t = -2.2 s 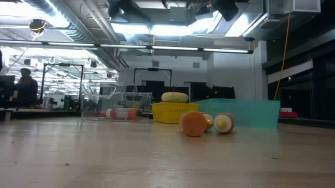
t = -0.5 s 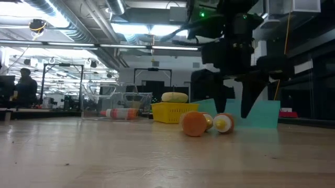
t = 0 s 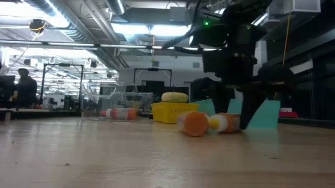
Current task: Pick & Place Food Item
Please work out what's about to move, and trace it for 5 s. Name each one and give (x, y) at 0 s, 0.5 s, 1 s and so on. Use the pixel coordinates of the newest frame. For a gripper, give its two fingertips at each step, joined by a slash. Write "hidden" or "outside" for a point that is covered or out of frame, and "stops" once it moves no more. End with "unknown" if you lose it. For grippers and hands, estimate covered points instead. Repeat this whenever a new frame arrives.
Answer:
orange bottle with yellow nozzle: (226, 123) (225, 111) (180, 39) (155, 13) (153, 6) (152, 5) (151, 3) (151, 3) (151, 3) (151, 3) (143, 6)
orange bottle with yellow label: (194, 124) (184, 124) (181, 124) stops
robot's left gripper: outside outside outside outside (117, 1)/outside outside (141, 7)/outside (135, 0)/outside (135, 2)/outside outside (130, 3)/outside
robot's right gripper: (242, 126)/(221, 124) (239, 118)/(232, 120) (196, 46)/(191, 53) (152, 4)/(152, 10) outside/(152, 6) outside/(150, 3) outside/(148, 2) outside/(148, 1) outside/(148, 1) outside outside

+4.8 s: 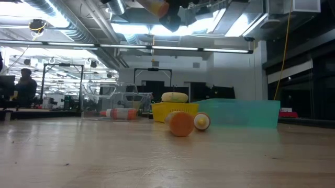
orange bottle with yellow nozzle: (151, 3) (130, 11) (121, 42) (121, 61) (125, 73) (119, 84) (114, 94) (111, 103) (109, 111) (107, 114) (107, 114)
clear plastic bin: (112, 102) (112, 102) (112, 102) (112, 102) (112, 102) (112, 102) (111, 102) (108, 102) (106, 102) stops
robot's left gripper: outside (115, 13)/(115, 7) (104, 39)/(104, 36) (110, 60)/(110, 58) (113, 74)/(115, 71) (107, 83)/(108, 80) (97, 96)/(99, 94) (101, 100)/(102, 97) (103, 100)/(105, 98) (143, 45)/(145, 37) (148, 49)/(158, 38)
robot's right gripper: outside/(148, 2) outside outside outside outside outside outside outside outside outside outside/(185, 6)

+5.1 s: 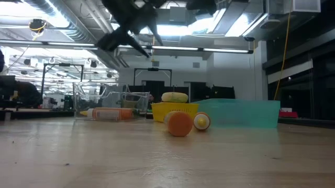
orange bottle with yellow label: (178, 124) (178, 124) (178, 124) (178, 124) (180, 118) (194, 91) (150, 58) (128, 69) (121, 80) (116, 89) (110, 100)
orange bottle with yellow nozzle: (201, 121) (201, 121) (201, 121) (201, 121) (203, 121) (215, 121) stops
robot's left gripper: (149, 56)/(161, 46) (162, 99)/(179, 90) (163, 113)/(179, 107) (165, 126)/(183, 119) (166, 131)/(179, 126) (191, 101)/(199, 95) (143, 50)/(149, 46) (118, 71)/(123, 67) (110, 76)/(115, 72) (104, 81)/(109, 78) (104, 80)/(111, 75)

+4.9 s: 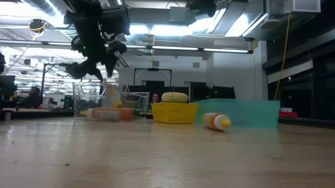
orange bottle with yellow label: (113, 96) (101, 114) stops
orange bottle with yellow nozzle: (216, 121) (216, 121) (216, 121) (216, 121) (216, 121) (216, 121) (212, 121) (209, 121) (197, 116) (146, 54) (162, 28)
robot's left gripper: (103, 81)/(110, 77) (114, 69)/(120, 63) (151, 16)/(156, 9) (132, 3)/outside (125, 3)/outside (125, 1)/outside (124, 3)/outside (124, 3)/outside (124, 4)/outside (124, 8)/(125, 0) (128, 1)/outside
robot's right gripper: outside/(188, 6) outside/(188, 6) outside (188, 15)/(198, 29) (206, 50)/(225, 59) (209, 87)/(231, 94) (199, 107)/(220, 114) (196, 118)/(214, 124) (191, 115)/(198, 119) (145, 53)/(148, 59) (165, 25)/(166, 30)

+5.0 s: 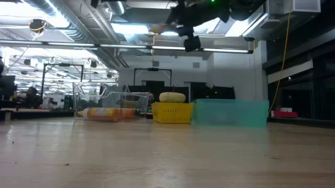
orange bottle with yellow nozzle: (162, 28) hidden hidden hidden hidden hidden hidden hidden hidden hidden (140, 1)
robot's left gripper: (128, 1)/outside outside outside outside outside outside outside outside outside outside outside
robot's right gripper: (165, 25)/(166, 30) (178, 6)/(178, 11) outside outside outside outside outside outside outside outside outside

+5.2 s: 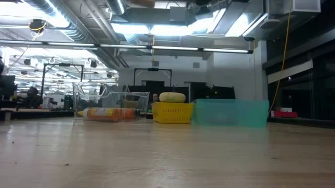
orange bottle with yellow nozzle: (140, 1) (117, 22) (115, 57) (113, 83) (115, 93) (119, 90) (118, 90) (115, 113) stops
robot's left gripper: outside (107, 18)/(106, 13) (107, 53)/(106, 48) (107, 76)/(106, 73) (109, 86)/(109, 82) (112, 82)/(111, 78) (112, 83)/(111, 79) (112, 85)/(111, 77) (117, 78)/(117, 68) outside outside

